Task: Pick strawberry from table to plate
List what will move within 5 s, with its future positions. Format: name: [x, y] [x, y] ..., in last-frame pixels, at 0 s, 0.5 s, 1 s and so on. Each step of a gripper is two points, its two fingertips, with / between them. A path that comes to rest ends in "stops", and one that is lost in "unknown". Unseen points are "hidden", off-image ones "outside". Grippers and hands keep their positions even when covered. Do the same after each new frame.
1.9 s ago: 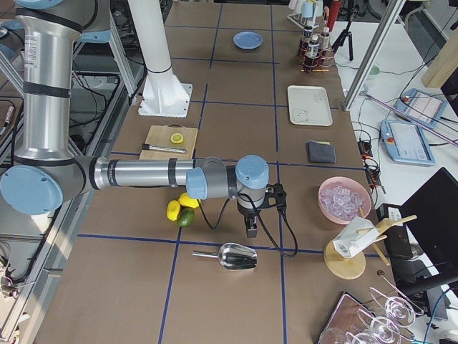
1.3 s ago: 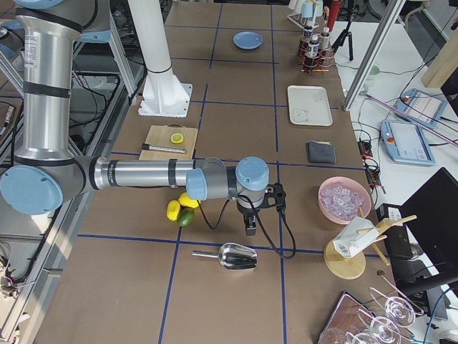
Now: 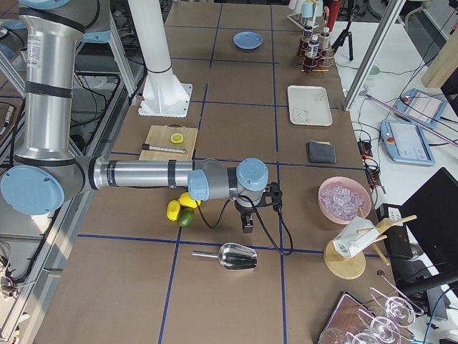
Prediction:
blue plate: [248, 40] [248, 40] [247, 40] [247, 40] [246, 40] [243, 57] [240, 74] [239, 86] [239, 92] [240, 97] [240, 99]
right gripper: outside [249, 24]/[249, 21] [249, 27]/[249, 25] [249, 31]/[249, 29] [249, 35]/[249, 33] [245, 50]/[245, 48] [241, 66]/[241, 64] [239, 77]/[239, 75] [240, 83]/[240, 80] [240, 88]/[240, 86] [241, 86]/[241, 84]

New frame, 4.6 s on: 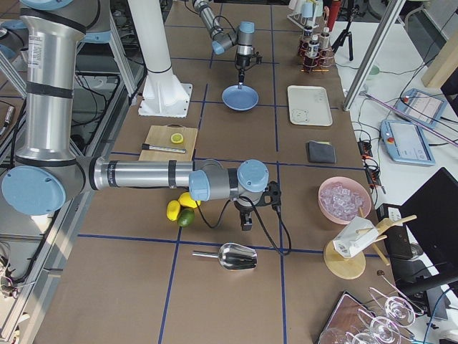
left gripper: [246, 230]/[246, 226] [246, 227]/[246, 224] [245, 224]/[246, 221] [245, 216]/[246, 212] [247, 200]/[247, 196] [246, 203]/[246, 199] [246, 199]/[246, 195] [246, 190]/[246, 186] [245, 174]/[245, 171] [242, 141]/[244, 138] [240, 108]/[243, 106]
right gripper: [240, 88]/[240, 86] [241, 86]/[241, 83] [241, 84]/[241, 81] [241, 79]/[241, 75] [240, 70]/[240, 66] [240, 70]/[240, 66] [240, 69]/[240, 66] [240, 69]/[240, 66] [240, 67]/[240, 64] [240, 60]/[240, 57] [240, 53]/[240, 50]

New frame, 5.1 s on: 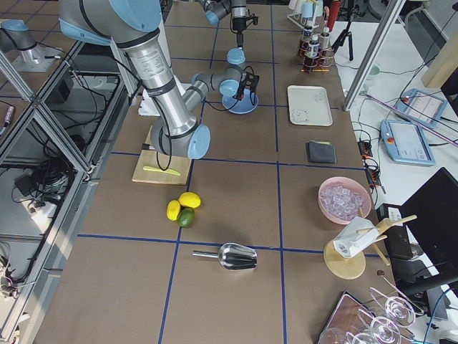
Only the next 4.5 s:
left gripper: [239, 99]/[243, 97] [239, 100]/[243, 98] [239, 102]/[244, 100] [239, 115]/[243, 112] [240, 133]/[241, 129] [241, 158]/[242, 155] [244, 195]/[244, 191] [246, 227]/[246, 223] stops
right gripper: [240, 51]/[240, 48] [240, 52]/[240, 49] [240, 53]/[240, 50] [242, 49]/[243, 46] [245, 44]/[247, 41] [246, 41]/[249, 38] outside outside outside outside

